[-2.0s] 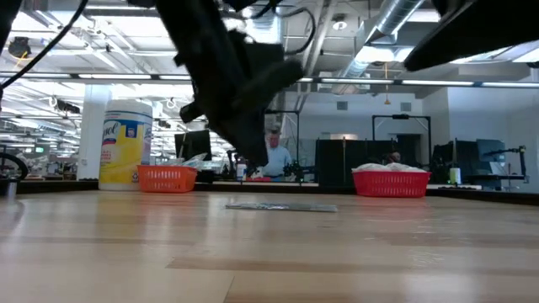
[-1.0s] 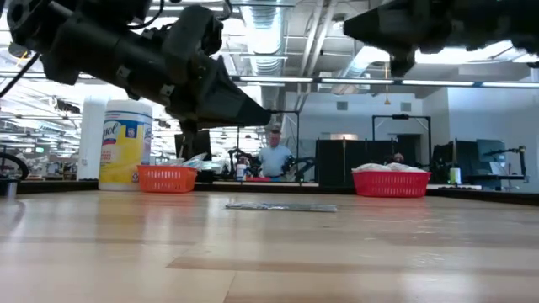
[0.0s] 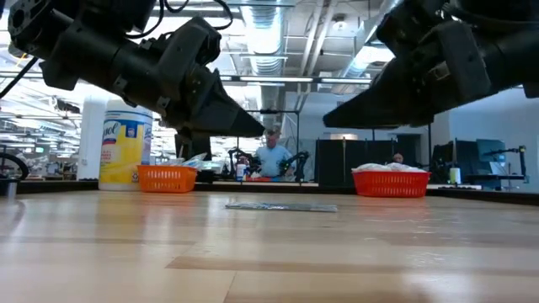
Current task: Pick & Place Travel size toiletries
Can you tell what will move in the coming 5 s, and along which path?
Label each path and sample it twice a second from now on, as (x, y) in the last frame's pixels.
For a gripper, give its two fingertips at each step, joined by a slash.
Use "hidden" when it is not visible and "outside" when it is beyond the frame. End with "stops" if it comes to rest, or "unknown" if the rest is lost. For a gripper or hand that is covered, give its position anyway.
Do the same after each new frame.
robot's left gripper: (263, 131)/(263, 131) (258, 142)/(259, 142) (260, 159)/(260, 159) (266, 165)/(266, 165) (265, 173)/(265, 173) (246, 196)/(246, 196) (251, 193)/(251, 193) (250, 193)/(250, 193) (244, 200)/(244, 200) stops
robot's right gripper: (324, 122)/(323, 122) (315, 166)/(313, 159) (313, 169)/(315, 160) (336, 142)/(336, 144) (316, 154)/(317, 151) (294, 184)/(300, 180) (300, 208)/(305, 201) stops

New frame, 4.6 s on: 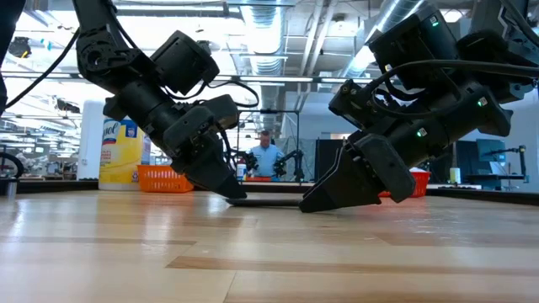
robot's left gripper: (242, 202)/(242, 202) (241, 203)/(241, 203) (240, 204)/(240, 204) (238, 206)/(238, 206) (243, 201)/(243, 201) (250, 193)/(250, 192) (249, 194)/(249, 193) (242, 201)/(242, 201) (238, 205)/(238, 205) (233, 208)/(233, 208) (230, 209)/(230, 209)
robot's right gripper: (301, 211)/(305, 202) (301, 211)/(306, 203) (302, 209)/(305, 205) (302, 208)/(304, 204) (302, 208)/(304, 204) (301, 210)/(307, 201) (301, 211)/(307, 200) (301, 208)/(308, 196) (301, 207)/(308, 194) stops

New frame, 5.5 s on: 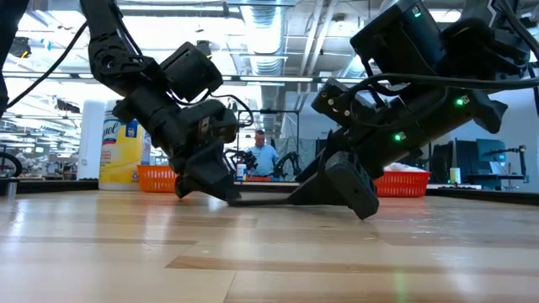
black comb in clear wrapper: (279, 202) (276, 200) (274, 203) (273, 203) (269, 203) (278, 191) (280, 189) (281, 191) (281, 193) (279, 191) (228, 162)
robot's left gripper: (229, 212)/(229, 212) (225, 215)/(225, 215) (230, 211)/(230, 211) (233, 208)/(233, 208) (234, 207)/(234, 207) (243, 191)/(243, 191) (266, 139)/(267, 138) (273, 173)/(277, 172) (273, 196)/(277, 202) (270, 203)/(270, 204) (271, 204)/(272, 204)
robot's right gripper: (294, 208)/(303, 187) (293, 211)/(300, 189) (294, 210)/(300, 195) (296, 208)/(297, 206) (288, 203)/(288, 203) (295, 187)/(295, 187) (293, 176)/(293, 176) (293, 178)/(293, 178) (294, 179)/(294, 179) (292, 177)/(292, 177) (292, 169)/(293, 155)

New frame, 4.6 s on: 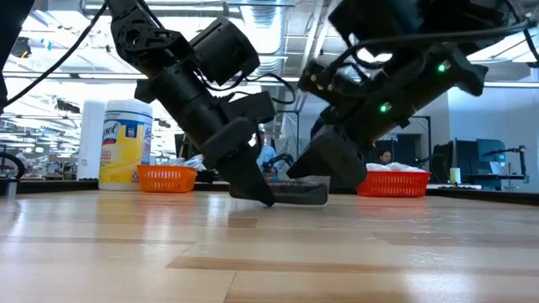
black comb in clear wrapper: (279, 190) (215, 155) (152, 120) (114, 98) hidden hidden hidden hidden hidden hidden hidden
robot's left gripper: (270, 204)/(271, 204) (267, 202)/(267, 202) (178, 107)/(178, 107) (30, 58)/(30, 57) outside outside stops
robot's right gripper: (290, 174)/(290, 173) (298, 165)/(299, 147) (292, 131)/(290, 117) (344, 42)/(338, 54) (341, 32)/(338, 42) (327, 31)/(324, 40) (329, 28)/(325, 39) (329, 29)/(325, 39) (329, 29)/(325, 40) (329, 30)/(325, 40) (329, 34)/(325, 44)

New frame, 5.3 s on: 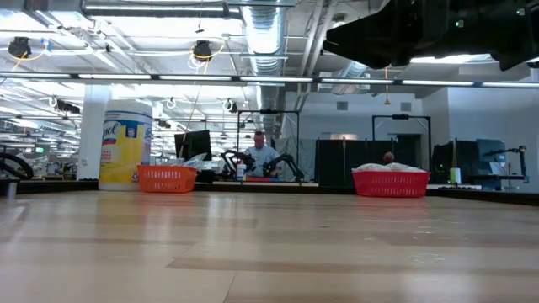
robot's left gripper: outside outside outside outside (105, 11)/(106, 10) (124, 33)/(125, 32) (134, 28)/(135, 27) (148, 32)/(149, 31) stops
robot's right gripper: (325, 40)/(323, 48) (326, 40)/(323, 48) (326, 40)/(323, 48) (322, 47)/(321, 53) (318, 103)/(323, 108) (350, 85)/(351, 94) (373, 76)/(374, 87) (378, 81)/(378, 92) (388, 78)/(388, 89) (405, 72)/(403, 83) (418, 72)/(412, 83)

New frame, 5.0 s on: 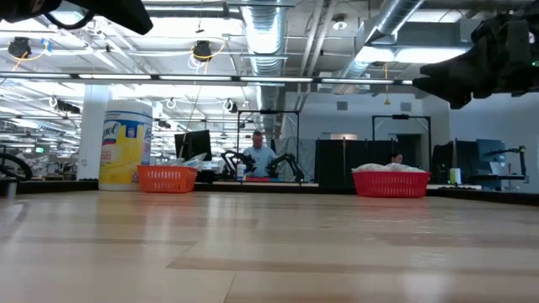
robot's left gripper: (148, 31)/(149, 30) (196, 19)/(197, 18) (294, 28)/(294, 27) (394, 4)/(394, 3) (358, 22)/(358, 22) (225, 45)/(225, 44) (166, 83)/(166, 82) (163, 64)/(163, 63) (157, 38)/(156, 37) (144, 50)/(144, 49) (144, 85)/(144, 84)

